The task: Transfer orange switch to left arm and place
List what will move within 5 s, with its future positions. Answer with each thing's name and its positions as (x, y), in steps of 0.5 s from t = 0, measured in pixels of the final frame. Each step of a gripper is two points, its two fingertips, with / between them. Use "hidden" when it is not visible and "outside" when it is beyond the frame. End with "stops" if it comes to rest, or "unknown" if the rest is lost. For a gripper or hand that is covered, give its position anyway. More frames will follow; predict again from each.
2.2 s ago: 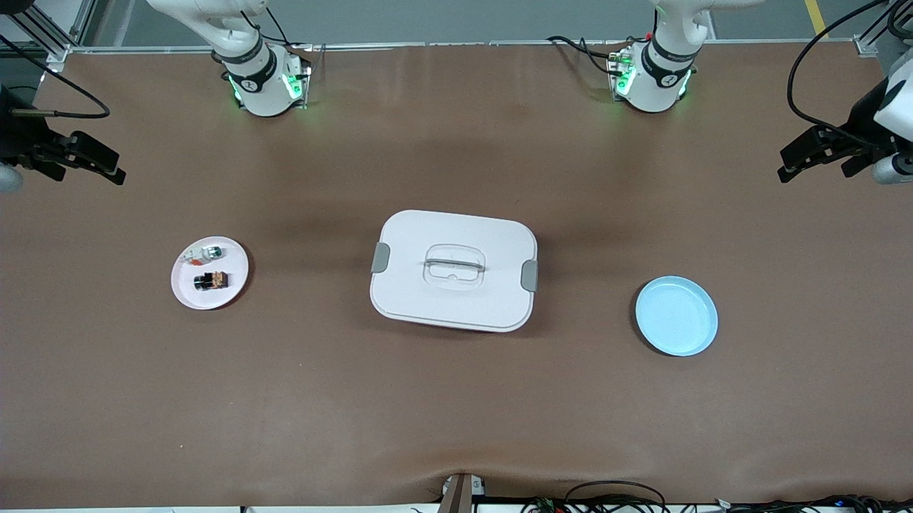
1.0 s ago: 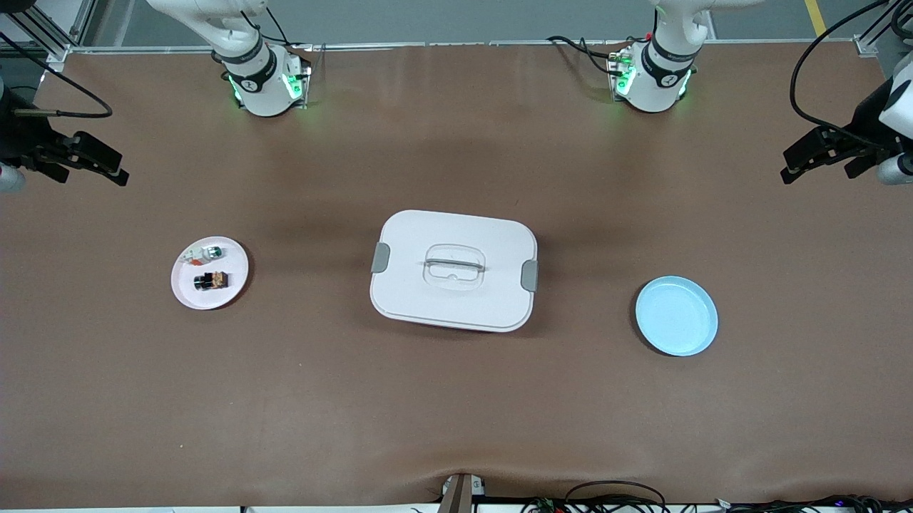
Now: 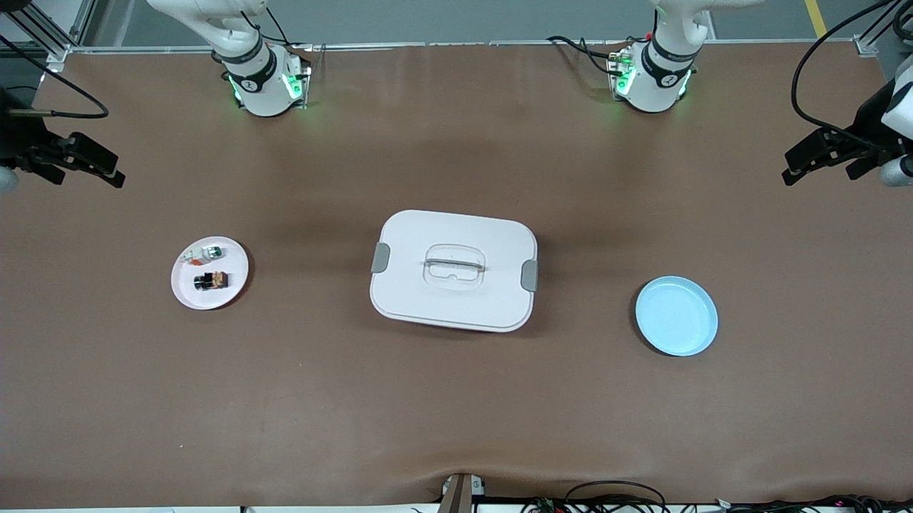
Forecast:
robot's right gripper: (65, 180)/(120, 183) (90, 203)/(141, 207) (117, 228)/(165, 232) (125, 240)/(171, 245) (144, 263)/(186, 262) (158, 273)/(199, 268) (180, 277)/(219, 272) stops

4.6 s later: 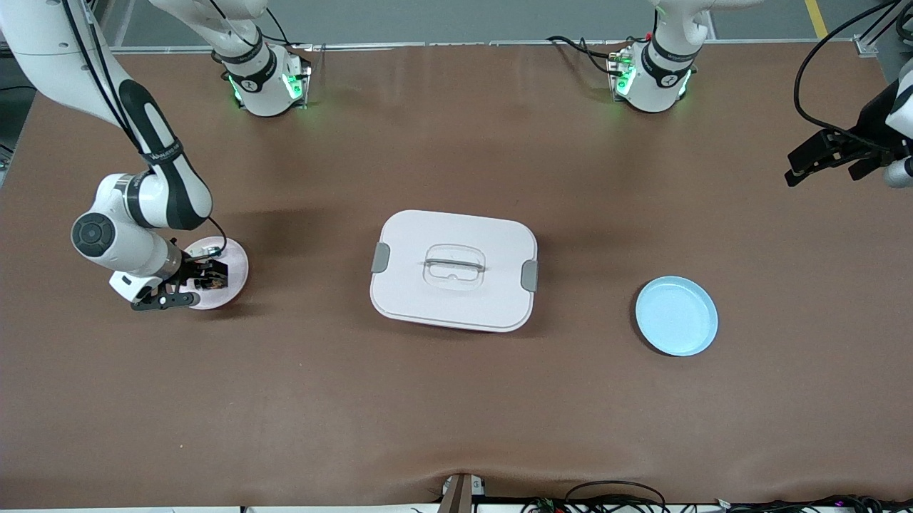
orange and black switch: (211, 281) (211, 281) (211, 281) (211, 281) (211, 281) (208, 278) (206, 270) (232, 262) (286, 259) (341, 257) (399, 258)
robot's left gripper: (790, 182)/(849, 176) (790, 182)/(849, 176) (790, 182)/(849, 176) (790, 182)/(849, 176) (790, 182)/(849, 176) (790, 182)/(849, 176) (790, 182)/(849, 176) (790, 178)/(849, 174) (751, 162)/(796, 171) (677, 189)/(706, 204) (596, 225)/(624, 239)
robot's right gripper: (184, 281)/(221, 277) (186, 280)/(223, 276) (187, 281)/(224, 277) (187, 283)/(224, 279) (192, 284)/(224, 280) (194, 281)/(221, 279) (187, 270)/(213, 271) (215, 255)/(237, 265) (282, 243)/(303, 263) (337, 241)/(353, 269) (398, 240)/(409, 273)

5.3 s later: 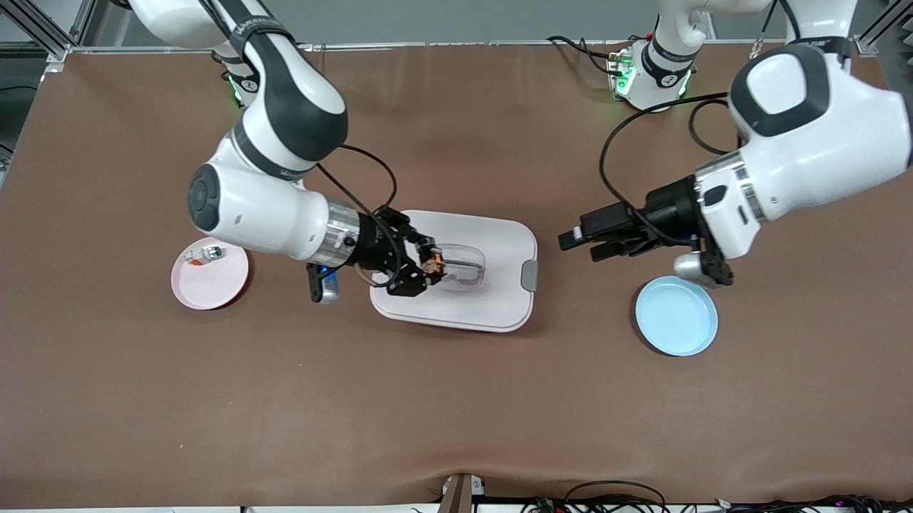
orange and black switch: (429, 262) (465, 266) (472, 266) (474, 265) (475, 264) (480, 259) (481, 258) (482, 259) (488, 257) (508, 252) (555, 228)
robot's left gripper: (561, 244)/(590, 254) (505, 239)/(539, 251) (488, 250)/(523, 264) (470, 244)/(505, 259) (466, 250)/(502, 264) (466, 257)/(496, 268) (468, 262)/(481, 267) (469, 262)/(481, 267) (471, 265)/(484, 270) (488, 267)/(501, 272) (542, 231)/(556, 238)
robot's right gripper: (428, 244)/(437, 278) (466, 246)/(472, 282) (471, 246)/(478, 282) (472, 245)/(479, 281) (475, 243)/(482, 279) (484, 234)/(491, 270) (485, 235)/(492, 271) (485, 234)/(491, 272) (472, 230)/(485, 276) (416, 251)/(439, 289) (332, 275)/(365, 299)

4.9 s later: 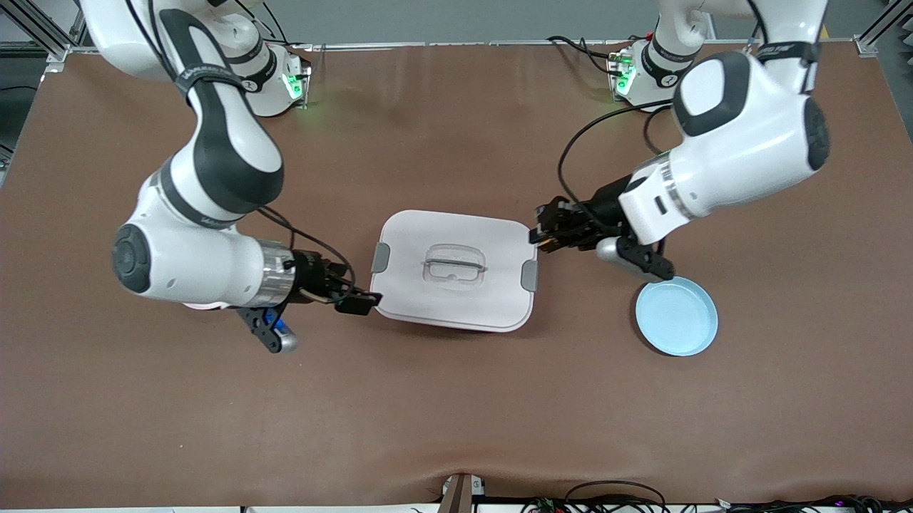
orange and black switch: (541, 235) (617, 199) (676, 187) (710, 209) (745, 230) (731, 266) (714, 283) (702, 298) (693, 305) (687, 306) (685, 305)
robot's left gripper: (531, 238)/(545, 244) (589, 202)/(603, 208) (703, 179)/(718, 181) (760, 194)/(776, 188) (758, 247)/(767, 232) (742, 284)/(742, 268) (720, 294)/(719, 279) (709, 311)/(709, 297) (699, 318)/(698, 304) (691, 317)/(691, 304) (689, 316)/(690, 303)
robot's right gripper: (345, 271)/(377, 298) (276, 298)/(314, 311) (228, 323)/(271, 322) (176, 330)/(220, 334) (140, 325)/(187, 325) (116, 302)/(165, 299) (83, 282)/(141, 278) (71, 264)/(130, 259) (51, 252)/(108, 248) (62, 252)/(117, 250) (59, 249)/(116, 247)

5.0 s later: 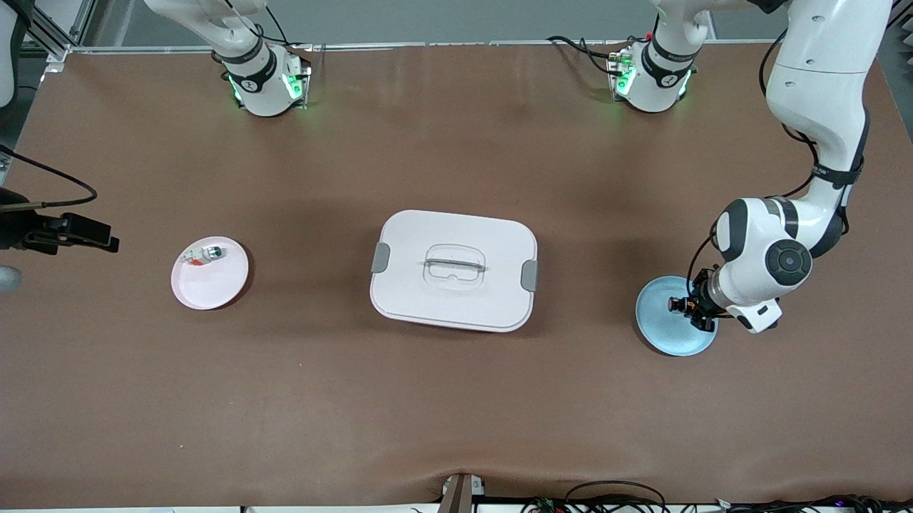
robot's left gripper: (689, 316)/(690, 303) (688, 317)/(689, 304) (689, 317)/(689, 305) (690, 327)/(692, 296) (691, 332)/(693, 295) (696, 331)/(702, 295) (693, 323)/(714, 293) (685, 317)/(716, 297) (683, 311)/(721, 304) (684, 311)/(724, 307) (714, 307)/(759, 302)
robot's right gripper: (58, 248)/(115, 246) (55, 244)/(111, 242) (47, 239)/(104, 238) (43, 223)/(101, 223) (38, 206)/(95, 206) (49, 202)/(105, 201) (49, 202)/(106, 201) (52, 200)/(108, 199) (58, 197)/(112, 196) stops

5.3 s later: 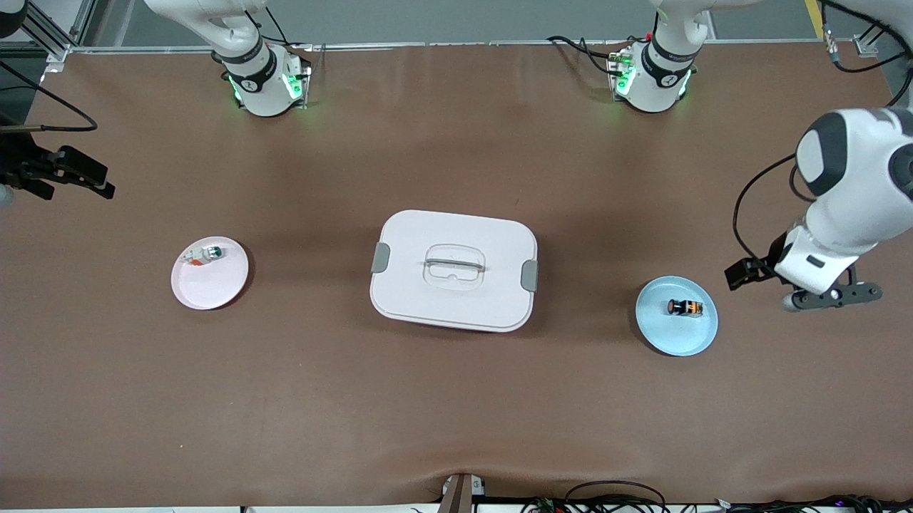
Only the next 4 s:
robot's left gripper: (733, 285)/(780, 279) (749, 242)/(800, 236) (763, 205)/(817, 200) (771, 172)/(827, 167) (772, 159)/(830, 157) (783, 166)/(843, 164) (770, 201)/(827, 199) stops

